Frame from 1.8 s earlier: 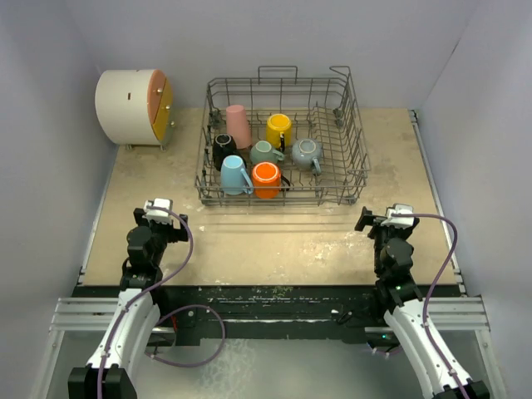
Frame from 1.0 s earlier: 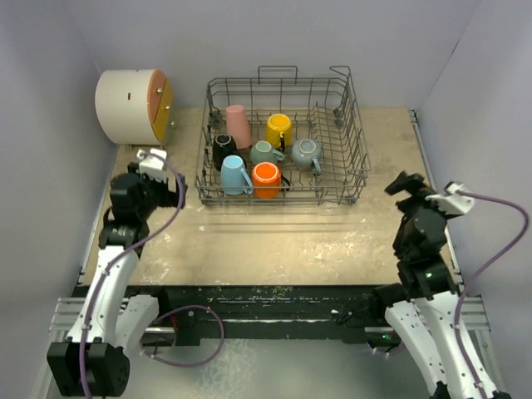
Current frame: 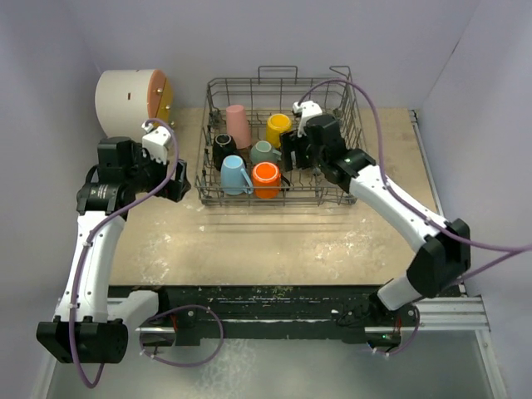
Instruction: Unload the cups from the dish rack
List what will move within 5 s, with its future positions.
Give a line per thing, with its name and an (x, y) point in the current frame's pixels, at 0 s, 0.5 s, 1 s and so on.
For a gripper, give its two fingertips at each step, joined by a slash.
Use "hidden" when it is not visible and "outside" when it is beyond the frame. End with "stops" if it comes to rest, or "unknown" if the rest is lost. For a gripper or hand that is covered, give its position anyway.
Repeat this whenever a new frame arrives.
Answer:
orange mug: (268, 180) (266, 178) (266, 177) (267, 178) (266, 175) (264, 167) (247, 166) (216, 176) (198, 188) (196, 193) (198, 196)
robot's left gripper: (162, 174)/(190, 185) (167, 173)/(192, 187) (166, 169)/(191, 186) (165, 168)/(190, 186) (166, 167)/(191, 187) (168, 168)/(193, 190) (180, 168)/(198, 201) (183, 165)/(199, 201) (183, 173)/(195, 205) (185, 177)/(192, 194) (187, 179)/(190, 188)
robot's right gripper: (283, 158)/(306, 150) (275, 179)/(289, 170) (276, 181)/(282, 176) (280, 181)/(281, 180) (284, 183)/(286, 181) (283, 169)/(285, 168) (266, 169)/(268, 167) (232, 190)/(233, 190) (217, 203)/(218, 203) (210, 210)/(211, 210) (208, 216)/(210, 216)

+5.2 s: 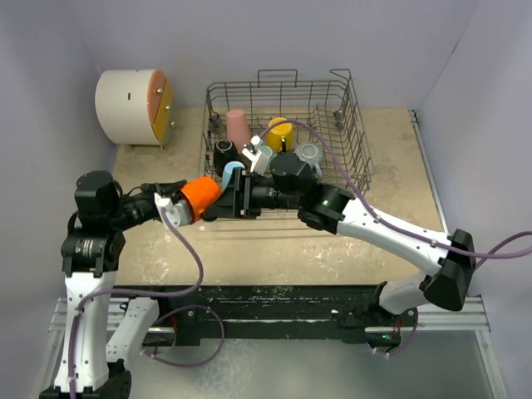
orange mug: (199, 198) (171, 174) (171, 176) (177, 174) stops
light blue mug: (237, 182) (237, 182) (237, 182) (237, 182) (237, 182) (237, 182) (237, 182) (236, 182) (236, 183) (235, 183) (227, 166)
robot's left gripper: (187, 181)/(187, 183) (159, 163)/(159, 163) (161, 169)/(162, 169) (168, 168)/(169, 168) (167, 157)/(173, 163) (153, 122)/(175, 141) (171, 158)/(191, 176) (175, 157)/(194, 175) (174, 151)/(193, 172) (173, 148)/(193, 172) (176, 154)/(191, 186)
robot's right gripper: (207, 210)/(217, 212) (276, 148)/(300, 148) (287, 157)/(315, 155) (284, 165)/(312, 162) (278, 170)/(306, 164) (252, 177)/(274, 169) (234, 188)/(251, 179) (239, 190)/(251, 183) (243, 189)/(249, 185) (246, 188)/(246, 187) (243, 157)/(244, 156)

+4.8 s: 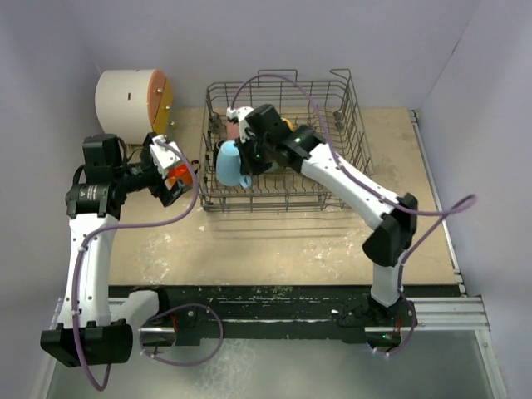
light blue mug: (231, 164) (219, 171) (201, 182) (194, 190) (188, 198) (176, 203) (163, 205) (155, 194) (147, 183) (146, 180) (144, 177)
robot's left gripper: (174, 155)/(191, 185) (177, 146)/(190, 182) (182, 160)/(190, 194) (183, 168)/(188, 185) (186, 178)/(187, 182) (171, 187)/(172, 190) (161, 195)/(162, 198) (162, 199)/(164, 201) (135, 179)/(137, 181) (135, 171)/(141, 178) (125, 144)/(142, 166)
robot's right gripper: (244, 170)/(245, 170) (235, 178)/(236, 178) (214, 194)/(214, 194) (204, 204)/(205, 204) (212, 210)/(220, 211) (267, 171)/(286, 174) (290, 176)/(315, 177) (301, 172)/(329, 174) (304, 169)/(332, 171) (308, 164)/(336, 167) (301, 158)/(330, 159)

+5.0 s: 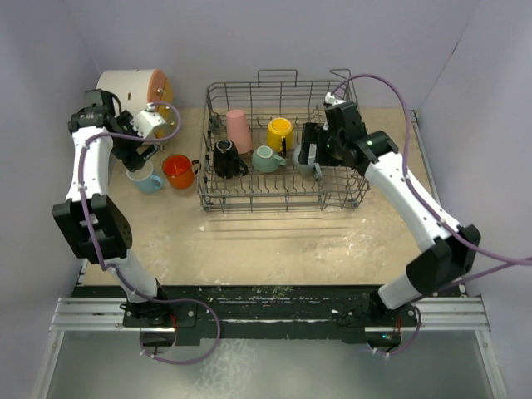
round gray mug: (308, 159) (308, 159) (308, 159) (308, 156) (305, 139) (302, 122) (265, 132) (224, 159) (221, 176) (227, 190) (225, 169)
robot's left gripper: (125, 144)/(142, 167) (162, 156)/(177, 179) (171, 160)/(185, 183) (171, 160)/(185, 183) (174, 159)/(188, 183) (179, 147)/(193, 178) (196, 143)/(207, 175) (195, 146)/(204, 174) (195, 152)/(202, 178) (199, 162)/(203, 186) (191, 174)/(205, 205)
robot's right gripper: (301, 158)/(330, 159) (305, 158)/(328, 156) (311, 160)/(324, 158) (309, 171)/(319, 169) (311, 168)/(316, 167) (308, 140)/(313, 140) (261, 143)/(265, 144) (227, 176)/(230, 178) (222, 182)/(224, 185) (225, 197)/(226, 199) (224, 172)/(225, 173)

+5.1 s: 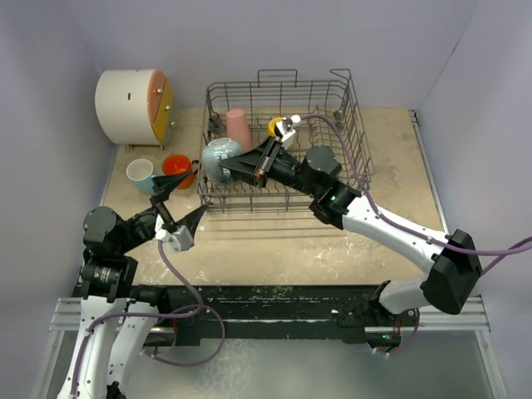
round gray mug: (223, 160) (203, 159) (189, 162) (187, 157) (194, 164) (206, 207) (221, 231) (274, 249) (311, 249) (321, 247) (325, 246)
robot's left gripper: (191, 172)/(207, 203) (179, 150)/(202, 176) (166, 133)/(191, 152) (166, 136)/(175, 142) (179, 144)/(179, 145) (207, 193)/(207, 195) (226, 214)/(226, 216) (283, 233)/(282, 235) (322, 235)/(321, 236) (341, 226)/(332, 242) (337, 204)/(323, 232)
robot's right gripper: (220, 163)/(221, 164) (197, 160)/(196, 161) (190, 162)/(190, 164) (191, 166)/(191, 167) (234, 170)/(234, 179) (276, 158)/(287, 165) (285, 153)/(306, 156) (323, 136)/(346, 142) (331, 130)/(355, 137) (327, 129)/(351, 135) (313, 131)/(337, 135)

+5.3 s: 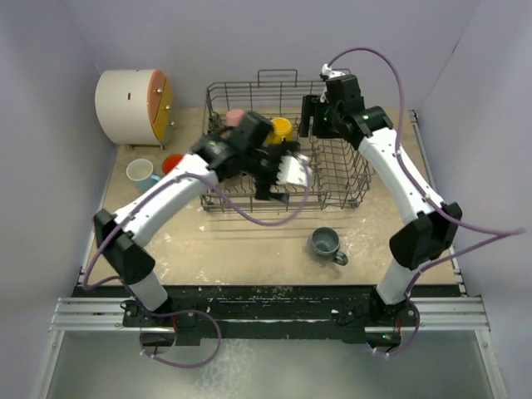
robot's left gripper: (291, 165)/(284, 197) (188, 148)/(199, 176) (188, 152)/(199, 181) stops
robot's right gripper: (300, 131)/(323, 131) (282, 153)/(298, 148) (271, 158)/(282, 151) (269, 165)/(275, 160) (270, 164)/(279, 158) (270, 162)/(278, 157) (273, 170)/(279, 166) (274, 162)/(282, 155) (275, 158)/(281, 153) (278, 162)/(282, 159) (276, 165)/(284, 158)

